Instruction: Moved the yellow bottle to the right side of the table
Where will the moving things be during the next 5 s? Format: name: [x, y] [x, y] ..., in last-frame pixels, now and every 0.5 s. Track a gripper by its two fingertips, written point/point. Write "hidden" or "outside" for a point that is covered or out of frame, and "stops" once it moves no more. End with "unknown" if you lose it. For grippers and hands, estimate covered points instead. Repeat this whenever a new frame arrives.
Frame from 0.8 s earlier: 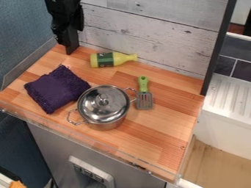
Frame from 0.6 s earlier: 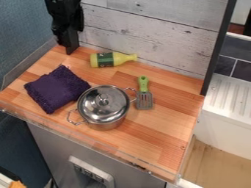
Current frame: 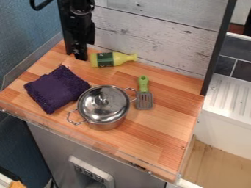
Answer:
yellow bottle with green label: [111, 60] [111, 59] [111, 54] [111, 49] [111, 44] [124, 69] [138, 94] [151, 116] [158, 126] [163, 128] [166, 130]
black robot gripper: [82, 60]/[86, 46] [92, 65]/[93, 50] [92, 60]/[94, 47] [93, 56]/[96, 44] [93, 52]/[97, 40] [109, 70]/[121, 62] [124, 88]/[145, 84] [139, 106]/[163, 108] [149, 114]/[173, 117] [151, 117]/[178, 121] [152, 119]/[182, 124]

